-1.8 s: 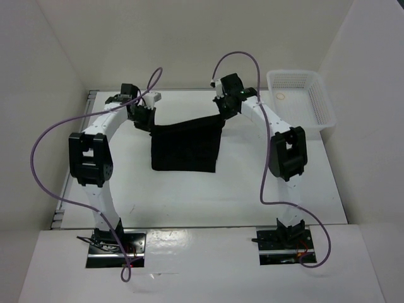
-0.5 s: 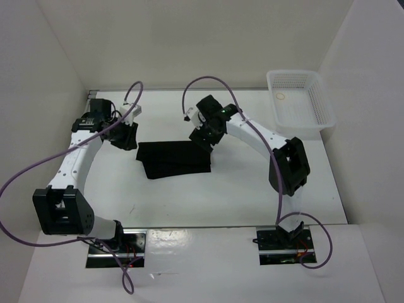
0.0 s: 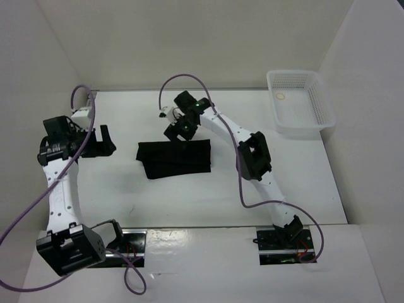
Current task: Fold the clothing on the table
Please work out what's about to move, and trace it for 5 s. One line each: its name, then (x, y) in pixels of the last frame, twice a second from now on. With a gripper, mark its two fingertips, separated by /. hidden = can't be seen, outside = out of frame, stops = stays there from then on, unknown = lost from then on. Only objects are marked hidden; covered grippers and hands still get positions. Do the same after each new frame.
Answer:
black garment: (175, 158) (175, 158) (175, 158) (177, 163) (179, 170) stops
robot's left gripper: (93, 148)/(115, 147) (84, 154)/(107, 151) (86, 156)/(108, 152) (86, 156)/(108, 152) (87, 156)/(109, 152) (98, 157)/(115, 155) (126, 160)/(136, 160) (137, 163)/(146, 163) (140, 164)/(145, 164) stops
robot's right gripper: (177, 151)/(184, 139) (161, 156)/(166, 143) (163, 161)/(168, 148) (163, 165)/(167, 152) (170, 178)/(172, 167) (169, 178)/(172, 167) (170, 178)/(173, 166) (169, 180)/(172, 168) (171, 182)/(174, 170) (178, 201)/(181, 190) (172, 181)/(174, 167)

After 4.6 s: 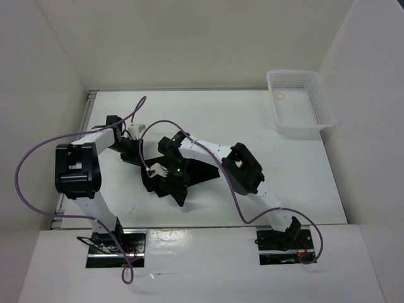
black garment: (180, 171) (180, 171) (180, 171) (181, 172) (183, 174) (186, 176) (189, 178) (188, 171) stops
robot's left gripper: (140, 164)/(145, 165) (140, 164)/(145, 165) (140, 164)/(145, 165) (140, 164)/(145, 165) (140, 164)/(145, 165) (141, 165)/(147, 166) (142, 166)/(148, 166) (145, 160)/(151, 161) (150, 161)/(157, 162) (157, 164)/(157, 164) (157, 163)/(157, 163)
robot's right gripper: (181, 205)/(183, 194) (175, 171)/(178, 158) (181, 175)/(186, 164) (184, 182)/(188, 172) (186, 203)/(188, 193) (186, 206)/(187, 195) (192, 188)/(197, 177) (191, 178)/(195, 164) (190, 178)/(195, 165) (190, 178)/(195, 164) (187, 179)/(192, 166)

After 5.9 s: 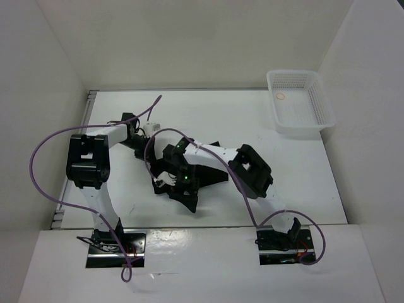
black garment: (188, 170) (187, 169) (186, 169) (184, 168) (184, 168) (184, 167) (183, 160) stops
robot's left gripper: (156, 163)/(156, 163) (156, 163)/(156, 163) (151, 162)/(151, 162) (150, 161)/(150, 161) stops
robot's right gripper: (193, 211)/(195, 198) (197, 171)/(204, 158) (215, 173)/(227, 162) (216, 171)/(229, 162) (202, 171)/(213, 160) (204, 177)/(214, 168) (203, 161)/(214, 151) (209, 145)/(221, 135) (227, 160)/(240, 154) (219, 153)/(230, 149) (215, 151)/(224, 148)

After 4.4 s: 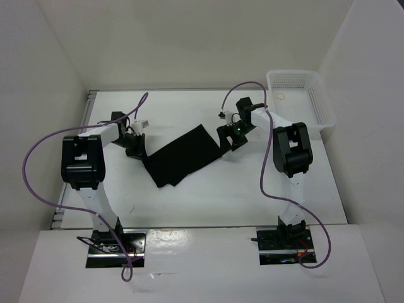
black garment: (183, 157) (183, 157) (182, 157) (176, 160) (165, 165) (167, 163) (175, 161) (175, 160) (171, 162) (167, 165) (166, 169)
robot's right gripper: (221, 154)/(232, 150) (216, 152)/(226, 149) (207, 154)/(213, 151) (211, 153)/(212, 153) (193, 159)/(194, 159) (186, 149)/(186, 149) (202, 148)/(203, 147) (201, 140)/(201, 140) (188, 145)/(188, 144) (175, 153)/(176, 152) (166, 166)/(167, 163)

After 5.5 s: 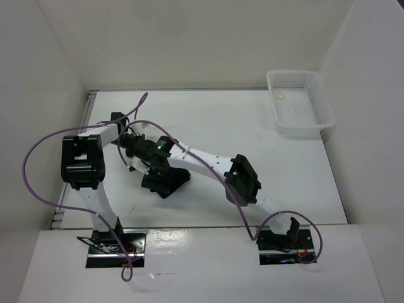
black garment: (165, 172) (165, 172) (165, 172) (165, 172) (166, 173) (183, 182) (187, 181) (191, 180) (194, 179) stops
robot's left gripper: (148, 161)/(148, 161) (136, 157)/(147, 157) (106, 132)/(127, 135) (144, 152)/(160, 163) (151, 161)/(166, 172) (175, 168)/(186, 184) (193, 155)/(203, 172) (126, 121)/(146, 128) (75, 154)/(97, 148) stops
robot's right gripper: (167, 192)/(172, 175) (170, 168)/(178, 148) (249, 152)/(268, 142) (264, 152)/(285, 147) (268, 151)/(289, 148) (269, 149)/(290, 147) (270, 150)/(290, 147) (276, 149)/(298, 149) (287, 145)/(310, 147) (291, 145)/(315, 148) (291, 145)/(314, 148)

